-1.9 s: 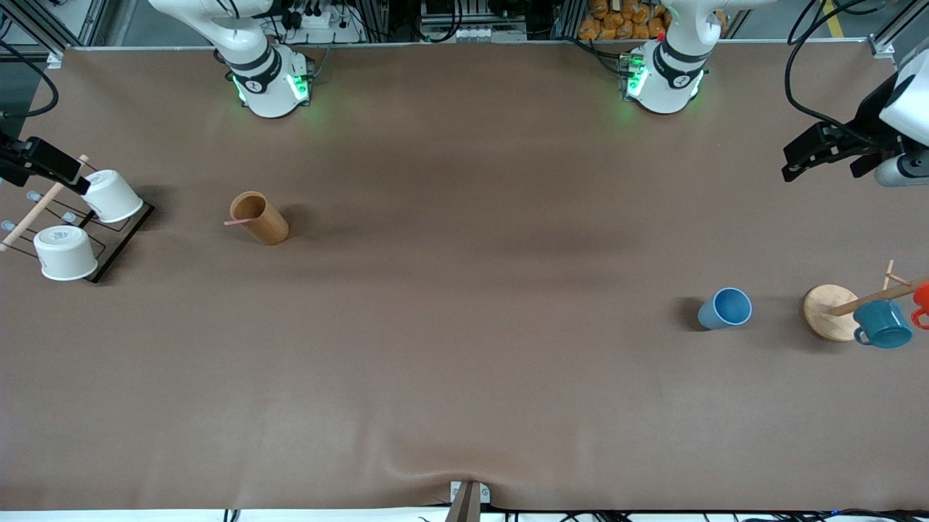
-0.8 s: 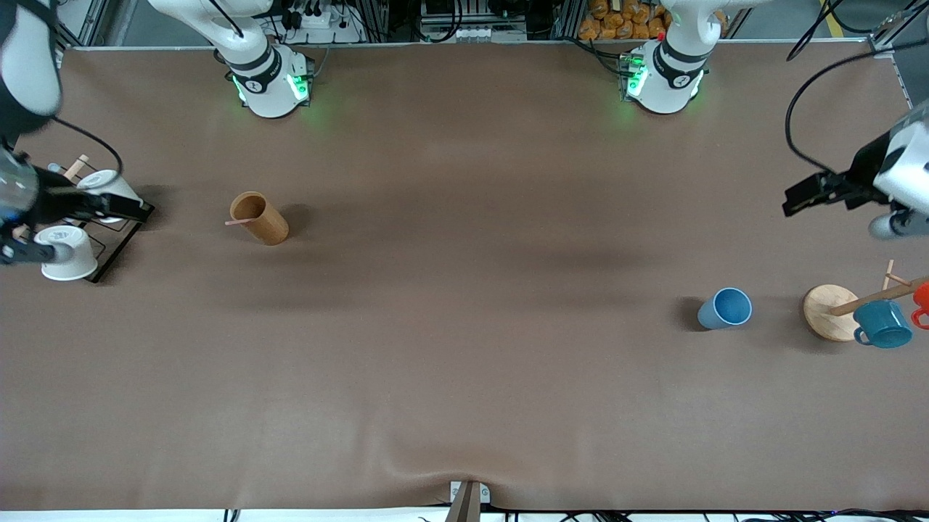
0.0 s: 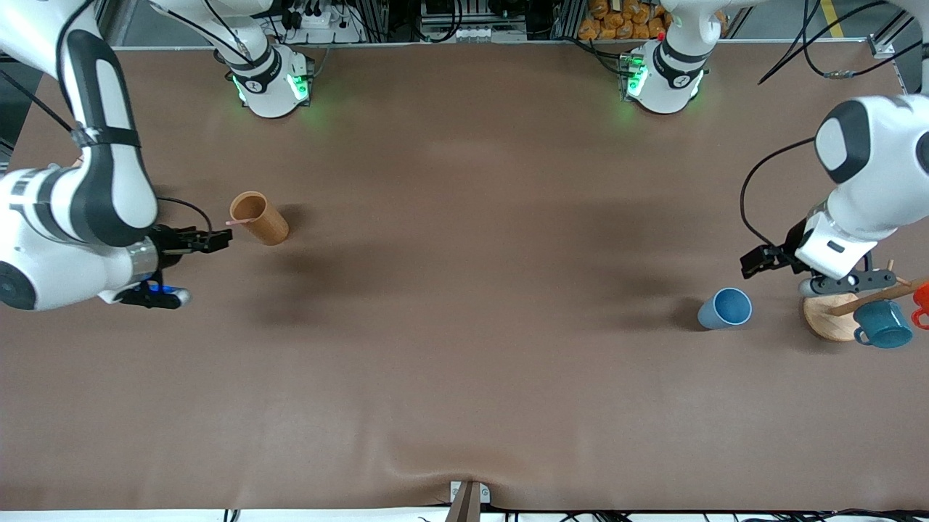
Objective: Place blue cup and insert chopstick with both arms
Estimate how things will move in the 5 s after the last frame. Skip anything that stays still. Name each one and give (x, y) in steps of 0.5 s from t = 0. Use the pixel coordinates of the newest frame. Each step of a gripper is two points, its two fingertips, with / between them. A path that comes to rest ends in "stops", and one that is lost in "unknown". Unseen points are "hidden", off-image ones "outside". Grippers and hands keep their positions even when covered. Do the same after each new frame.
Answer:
blue cup: (724, 309) (724, 309) (724, 309) (724, 309) (701, 303) (663, 293) (585, 269) (507, 240) (469, 241) (459, 242) (459, 242)
pink chopstick: (251, 220) (251, 220) (251, 220) (249, 217) (240, 211) (226, 202) (275, 219) (320, 234) (325, 235) (345, 233) (378, 229)
robot's left gripper: (746, 276)/(792, 271) (734, 299)/(776, 294) (730, 305)/(765, 300) (734, 309)/(755, 306) (739, 311)/(741, 310) (692, 295)/(694, 295) (597, 263)/(600, 262) (518, 232)/(520, 231) (477, 230)/(479, 229) (465, 240)/(476, 233) (469, 243)/(503, 220)
robot's right gripper: (196, 230)/(229, 233) (222, 227)/(242, 227) (222, 224)/(236, 225) (226, 223)/(230, 223) (194, 193)/(198, 193) (174, 184)/(178, 183) (239, 209)/(243, 210) (289, 224)/(293, 225) (289, 226)/(293, 227) (319, 224)/(323, 226) (349, 220)/(353, 222)

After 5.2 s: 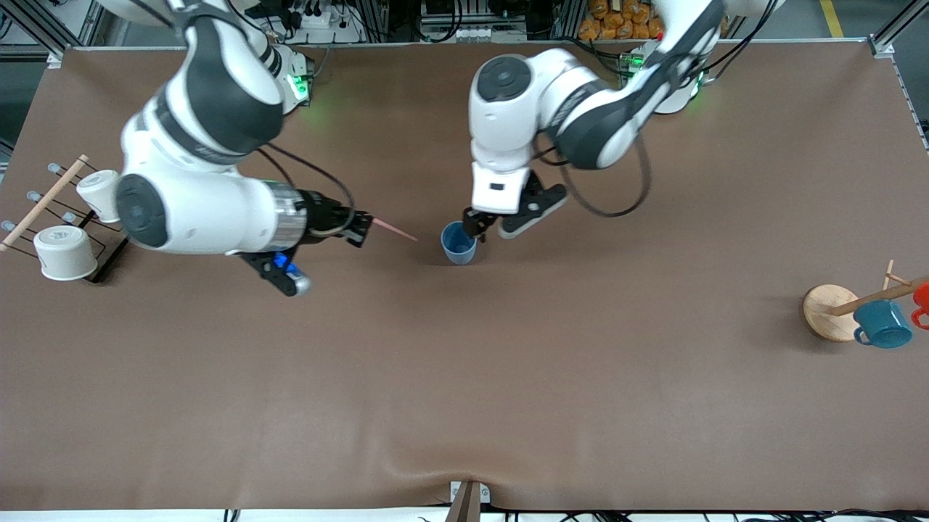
pink chopstick: (390, 228) (432, 228) (453, 236) (445, 243) stops
robot's left gripper: (483, 237)/(520, 213) (571, 250)/(613, 225) (644, 273)/(690, 253) (707, 266)/(760, 251) (760, 238)/(820, 229) (791, 201)/(854, 195) (775, 184)/(836, 179) (769, 183)/(830, 179) stops
robot's right gripper: (369, 219)/(372, 221) (417, 213)/(420, 215) (439, 209)/(448, 215) (353, 204)/(385, 234) (214, 222)/(250, 246) (114, 227)/(159, 232) (96, 184)/(141, 184) (71, 182)/(125, 182) (61, 188)/(120, 186) (42, 182)/(102, 181) (43, 180)/(103, 179)

